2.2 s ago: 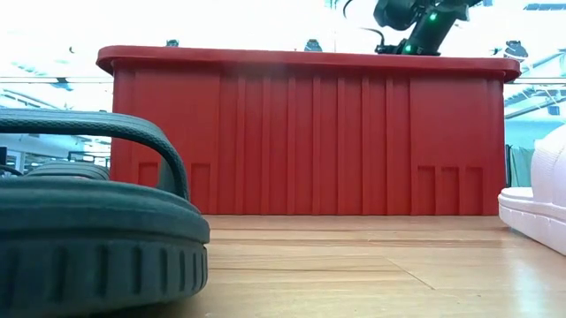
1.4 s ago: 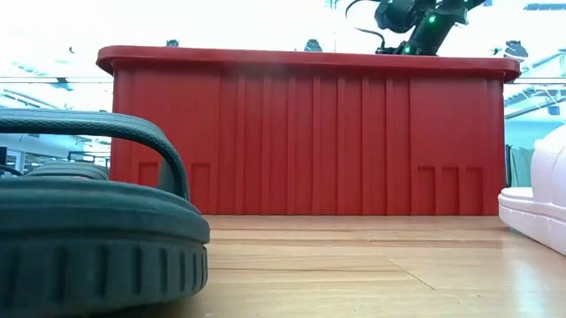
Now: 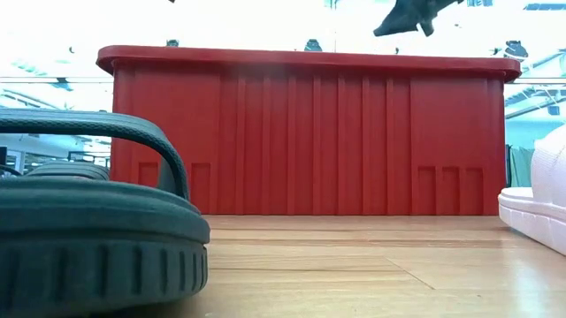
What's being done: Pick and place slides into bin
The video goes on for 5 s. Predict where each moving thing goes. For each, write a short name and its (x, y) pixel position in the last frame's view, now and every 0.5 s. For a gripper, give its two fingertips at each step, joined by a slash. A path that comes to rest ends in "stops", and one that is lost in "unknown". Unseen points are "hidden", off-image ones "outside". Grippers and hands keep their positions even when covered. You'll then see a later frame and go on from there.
right gripper: (377, 35)/(373, 31) (395, 33)/(393, 29) (408, 33)/(405, 30) (424, 36)/(419, 28) (461, 36)/(444, 14) (471, 31)/(453, 7) stops

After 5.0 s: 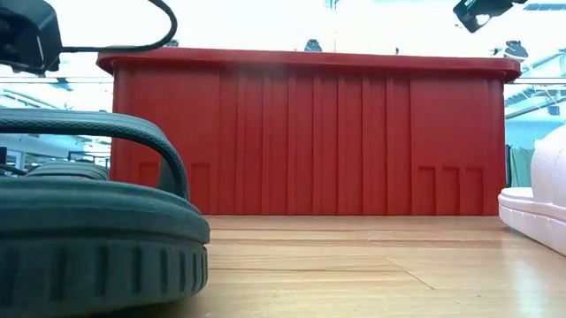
pink slide sandal: hidden hidden hidden hidden hidden hidden (66, 8) (139, 12) (199, 17) (203, 19) (219, 14)
left gripper: outside outside outside outside outside outside outside outside (171, 22)/(180, 31) (175, 26)/(185, 33) (200, 16)/(212, 23)
right gripper: (472, 33)/(454, 10) (473, 34)/(455, 11) (472, 34)/(454, 11) (469, 31)/(451, 8) (467, 30)/(450, 7) (465, 28)/(448, 5) (464, 26)/(447, 4) outside outside (289, 0)/(285, 0) (271, 0)/(269, 0)

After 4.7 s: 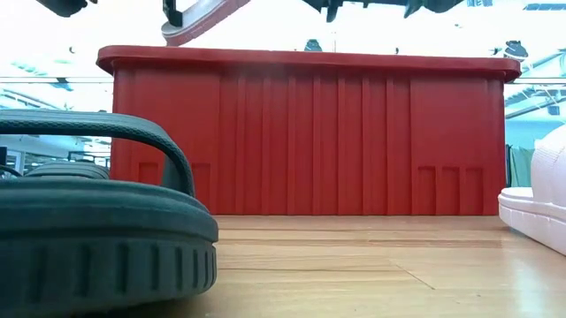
pink slide sandal: (203, 19) (229, 11) (242, 9) (246, 12) (251, 15) (255, 19) (286, 33) hidden hidden hidden hidden
left gripper: (178, 25)/(189, 32) (215, 11)/(227, 18) (235, 9)/(248, 14) (236, 11)/(249, 16) (236, 13)/(251, 18) (237, 15)/(252, 19) (208, 30)/(256, 11) (177, 16)/(228, 2) (169, 12)/(220, 0) stops
right gripper: (281, 0)/(278, 0) (264, 0)/(264, 0) (265, 0)/(265, 0) (268, 0)/(267, 1) (271, 0)/(268, 3) (274, 0)/(270, 4) (294, 38)/(289, 34) (287, 76)/(283, 70) (276, 119)/(272, 113) (279, 133)/(267, 126) (285, 139)/(265, 131)

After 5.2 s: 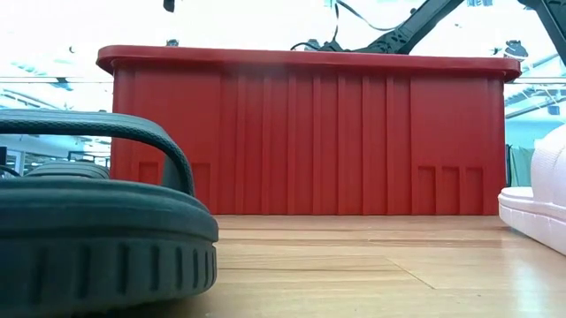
left gripper: (170, 11)/(219, 0) (196, 44)/(233, 35) (222, 76)/(247, 69) (246, 107)/(261, 103) (260, 135)/(273, 130) (264, 132)/(276, 127) (261, 109)/(274, 104) (265, 76)/(277, 69) (278, 26)/(287, 18) outside outside
right gripper: (287, 141)/(264, 133) (312, 92)/(295, 85) (336, 42)/(327, 38) (357, 4)/(355, 1) (365, 9)/(363, 5) (374, 13)/(371, 9) (382, 16)/(379, 12) (410, 19)/(403, 11) (469, 21)/(451, 2) (481, 7)/(463, 0) (510, 46)/(481, 29)

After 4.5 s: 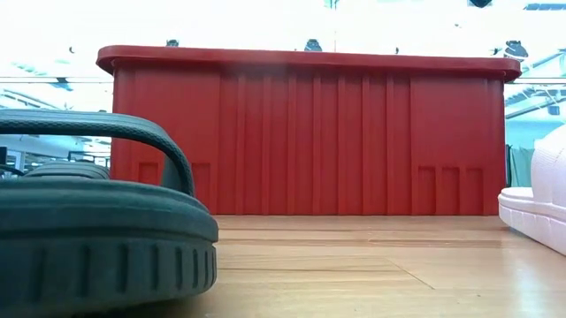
pink slide sandal: (542, 193) (542, 193) (542, 193) (542, 193) (542, 193) (541, 175) (539, 128) (536, 82) hidden hidden hidden
right gripper: (481, 7)/(463, 0) (510, 46)/(481, 29) (538, 86)/(499, 58) (553, 122)/(508, 89) (545, 153)/(506, 120) (542, 156)/(507, 127) (545, 117)/(514, 95) (548, 78)/(520, 64) outside outside outside

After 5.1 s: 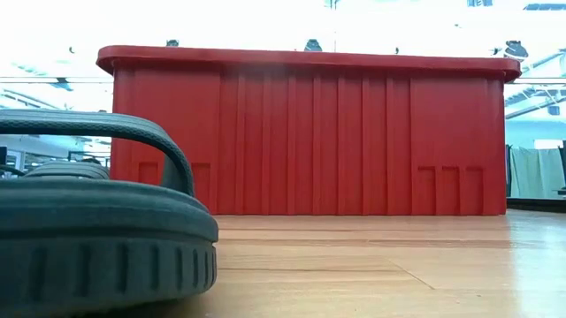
pink slide sandal: hidden hidden hidden hidden hidden hidden hidden hidden (323, 9) (296, 15) (251, 26)

